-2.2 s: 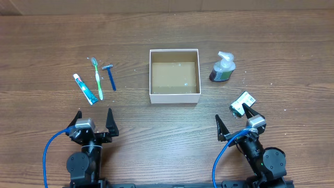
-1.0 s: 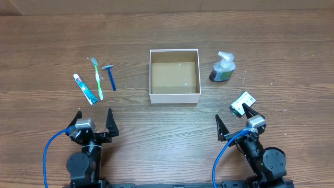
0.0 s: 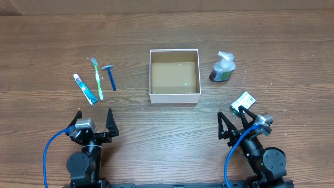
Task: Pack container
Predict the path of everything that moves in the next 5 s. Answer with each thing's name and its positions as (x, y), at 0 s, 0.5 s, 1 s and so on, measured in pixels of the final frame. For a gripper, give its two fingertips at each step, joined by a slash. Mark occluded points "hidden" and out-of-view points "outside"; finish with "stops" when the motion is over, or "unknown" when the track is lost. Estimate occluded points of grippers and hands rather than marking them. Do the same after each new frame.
clear pump soap bottle: (223, 68) (223, 68) (223, 68) (223, 68) (223, 68) (222, 67) (222, 64) (222, 60) (200, 59) (185, 57) (181, 56)
robot's right gripper: (219, 113)/(239, 107) (223, 109)/(243, 106) (221, 77)/(245, 77) (213, 65)/(237, 63) (214, 61)/(236, 58) (220, 56)/(231, 55) (222, 55)/(230, 54) (224, 49)/(232, 49) (211, 43)/(220, 40) (182, 43)/(188, 39) (179, 42)/(185, 39)

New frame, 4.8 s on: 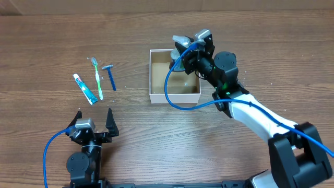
robot's right gripper: (178, 43)/(184, 39) (180, 43)/(186, 40) (180, 44)/(187, 41) (180, 44)/(187, 41) (178, 41)/(189, 36) (183, 43)/(198, 37) (216, 69)/(233, 68) (221, 97)/(240, 97) (211, 102)/(237, 101) (215, 95)/(240, 105) (232, 92)/(253, 108)

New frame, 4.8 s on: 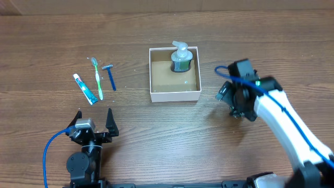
green wrapped soap bar: hidden (243, 104) (243, 104) (243, 104) (242, 104) (242, 104) (242, 105) (243, 105) (222, 81) (196, 63) (165, 65)
robot's right gripper: (225, 96)/(247, 111) (240, 83)/(259, 100) (235, 92)/(255, 107) (231, 96)/(251, 110) (230, 98)/(250, 112) (232, 100)/(249, 112) (236, 103)/(247, 111) (236, 102)/(246, 110) (239, 70)/(250, 77) (183, 58)/(195, 62) (155, 52)/(164, 60)

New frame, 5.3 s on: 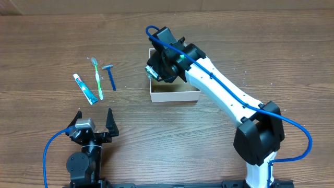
green wrapped soap bar: (157, 69) (154, 65) (155, 56) (156, 56) (159, 62) (162, 67) stops
robot's left gripper: (82, 112)/(109, 109) (82, 112)/(109, 109) (82, 112)/(109, 109) (82, 112)/(109, 109) (82, 112)/(109, 109) (82, 112)/(109, 109) (82, 112)/(109, 109) (82, 112)/(109, 109) (82, 112)/(109, 109) (82, 112)/(109, 109) (92, 116)/(118, 115)
robot's right gripper: (154, 63)/(162, 72) (154, 57)/(160, 68) (155, 48)/(159, 60) (156, 49)/(161, 60) (155, 45)/(162, 63) (151, 46)/(159, 64) (170, 51)/(188, 65) (192, 85)/(216, 85) (204, 120)/(234, 112) (205, 121)/(236, 114) (200, 119)/(231, 112)

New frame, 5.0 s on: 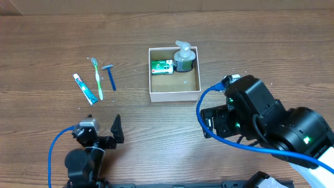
robot's left gripper: (92, 116)/(118, 115) (64, 105)/(95, 98) (80, 93)/(107, 87) (79, 92)/(106, 85) (77, 85)/(105, 79) (83, 74)/(108, 69) (71, 89)/(92, 77) (71, 92)/(90, 79) (75, 91)/(89, 81) (78, 87)/(85, 82) (79, 86)/(83, 83)
robot's right gripper: (200, 119)/(231, 112) (199, 118)/(229, 111) (198, 118)/(229, 111) (196, 124)/(226, 116) (230, 123)/(262, 114) (231, 118)/(265, 111) stops

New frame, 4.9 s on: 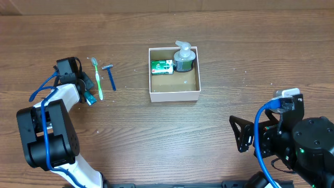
teal toothpaste tube: (85, 90) (84, 89) (96, 69) (147, 56) (216, 61) (237, 61) stops
robot's left gripper: (79, 86)/(83, 83) (79, 84)/(82, 82) (81, 48)/(85, 47) (168, 49)/(173, 52) (187, 66)/(190, 74) (183, 53)/(195, 73) (161, 53)/(185, 67) (101, 66)/(134, 73) (98, 79)/(131, 86) (105, 78)/(135, 84) (105, 78)/(135, 85)
robot's right gripper: (231, 119)/(265, 111) (231, 119)/(265, 111) (231, 119)/(265, 111) (231, 119)/(265, 112) (231, 119)/(265, 112) (231, 119)/(265, 112) (231, 119)/(265, 112) (231, 119)/(265, 112) (234, 108)/(269, 103) (229, 64)/(264, 67) (250, 50)/(275, 56)

